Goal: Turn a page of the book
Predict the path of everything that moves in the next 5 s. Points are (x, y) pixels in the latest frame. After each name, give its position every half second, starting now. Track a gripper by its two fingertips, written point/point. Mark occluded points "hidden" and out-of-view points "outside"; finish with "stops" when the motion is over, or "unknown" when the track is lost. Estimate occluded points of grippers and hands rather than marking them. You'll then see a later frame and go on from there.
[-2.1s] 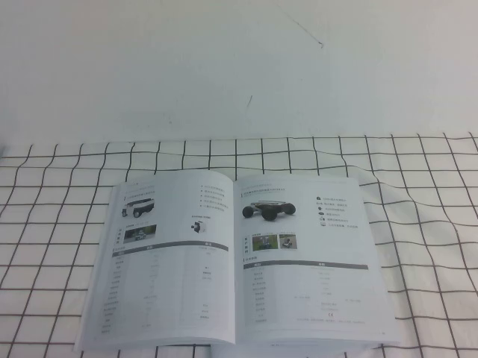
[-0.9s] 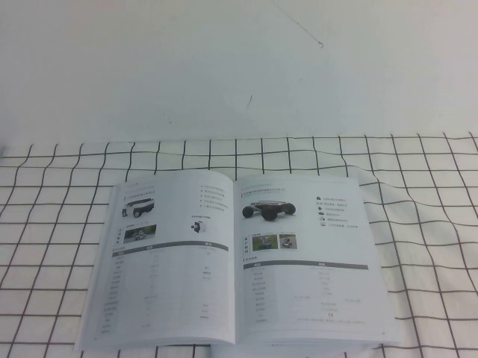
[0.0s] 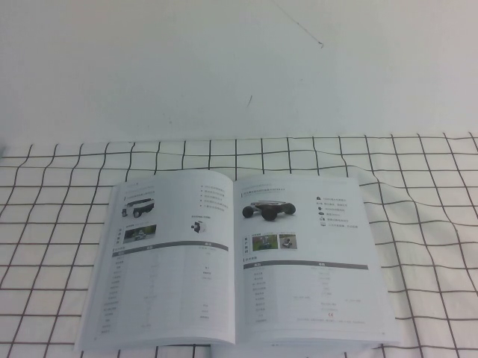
printed book page: (308, 257) (308, 257) (307, 257) (307, 256) (306, 255) (305, 254) (320, 259) (329, 260) stops
open book: (237, 263) (237, 263) (237, 263) (237, 263) (237, 263) (237, 263) (249, 267) (258, 271) stops
robot's left gripper: outside (103, 237)/(103, 237) (186, 230)/(186, 230) (188, 269)/(188, 269) (191, 269)/(191, 269) (194, 271)/(194, 271) (196, 272)/(196, 272) (223, 243)/(223, 243) (240, 275)/(240, 275) (225, 285)/(225, 285) (220, 284)/(220, 284)
robot's right gripper: outside outside (409, 230)/(409, 230) (358, 253)/(376, 243) (344, 258)/(370, 250) (330, 250)/(355, 246) (325, 239)/(348, 234) (332, 239)/(351, 232) (366, 250)/(387, 245) (362, 271)/(383, 268) (365, 267)/(390, 263)

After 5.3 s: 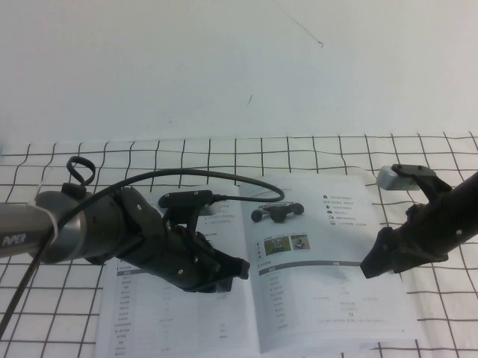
printed book page: (326, 260) (325, 259) (311, 251) (310, 254) (310, 257) stops
open book: (254, 270) (254, 270) (251, 267) (246, 266) (240, 265) stops
robot's left gripper: (220, 284)/(220, 284) (220, 283)/(220, 283) (219, 279)/(219, 279) (218, 277)/(218, 277) (207, 278)/(207, 278) stops
robot's right gripper: (366, 272)/(390, 268) (363, 271)/(387, 268) (336, 254)/(356, 257) (329, 236)/(347, 240) (363, 256)/(387, 255) (345, 259)/(369, 257) (353, 269)/(379, 267) (342, 264)/(366, 264) (312, 242)/(333, 248) (369, 261)/(395, 255) (356, 261)/(382, 259)

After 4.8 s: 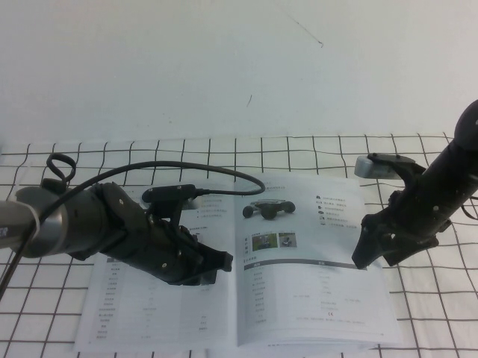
printed book page: (308, 257) (306, 255) (296, 249) (274, 237) (264, 227) (272, 216) (270, 215) (268, 213) (257, 208) (250, 205) (230, 207)
robot's left gripper: (208, 277)/(208, 277) (208, 276)/(208, 276) (208, 275)/(208, 275) (208, 275)/(208, 275) (208, 276)/(209, 276) (210, 275)/(211, 275) (213, 259)/(213, 259) (191, 274)/(191, 274) (234, 308)/(234, 308) (276, 315)/(276, 315) (245, 280)/(246, 280)
robot's right gripper: (358, 263)/(385, 260) (349, 259)/(376, 259) (323, 261)/(348, 259) (288, 241)/(309, 246) (274, 215)/(289, 222) (263, 191)/(275, 201) (261, 181)/(271, 193) (259, 174)/(269, 187) (242, 181)/(252, 193) (235, 186)/(245, 197) (235, 186)/(244, 197)

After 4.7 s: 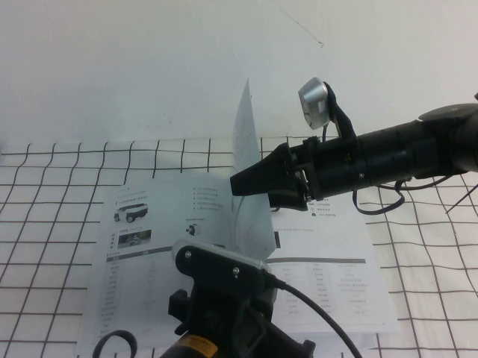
printed book page: (249, 205) (216, 208) (192, 211) (179, 220) (172, 239) (166, 254) (165, 257) (164, 260) (166, 256) stops
robot's left gripper: (271, 289)/(271, 289) (230, 284)/(230, 284) (211, 294)/(211, 294) (197, 304)/(197, 304) (184, 290)/(184, 290) (173, 312)/(174, 312) (200, 233)/(201, 233) (207, 259)/(207, 259) (209, 246)/(209, 246) (154, 103)/(154, 103) (202, 280)/(203, 280)
robot's right gripper: (235, 186)/(245, 197) (234, 185)/(244, 196) (233, 162)/(241, 172) (288, 219)/(288, 219) (290, 261)/(290, 261) (291, 264)/(291, 264) (291, 264)/(291, 264) (291, 263)/(291, 263) (292, 213)/(292, 213) (417, 82)/(417, 82) outside

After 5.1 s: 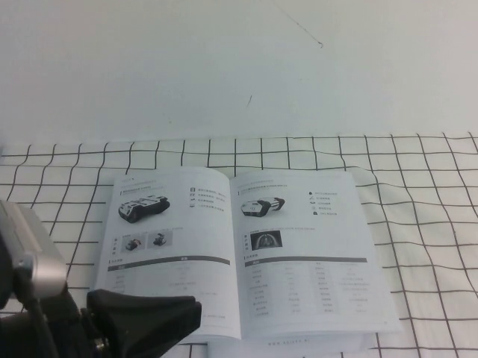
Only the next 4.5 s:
robot's left gripper: (196, 308)/(197, 308) (158, 257)/(158, 257) (162, 264)/(162, 264) (45, 284)/(45, 284) (6, 321)/(6, 321) outside outside stops

